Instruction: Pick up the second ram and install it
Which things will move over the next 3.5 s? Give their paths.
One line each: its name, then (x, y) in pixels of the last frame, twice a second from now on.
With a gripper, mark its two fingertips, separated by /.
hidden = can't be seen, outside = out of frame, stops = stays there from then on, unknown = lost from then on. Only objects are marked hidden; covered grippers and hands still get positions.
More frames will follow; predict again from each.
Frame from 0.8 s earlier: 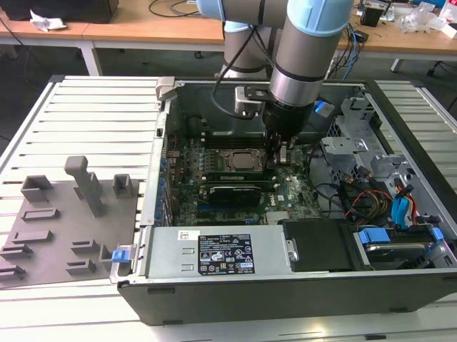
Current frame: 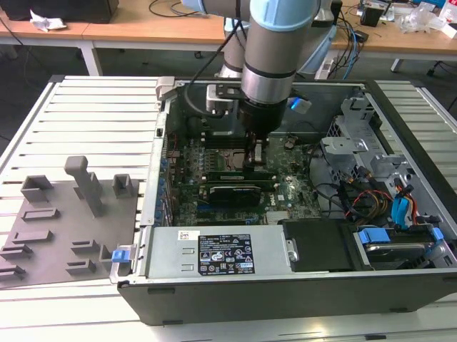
robot gripper: (249, 172)/(248, 167) (245, 172)/(245, 168) (241, 172)/(241, 168) (237, 172)/(237, 168) (233, 172)/(233, 168) (233, 172)/(233, 168) (235, 165)/(235, 160) (236, 157)/(236, 152)

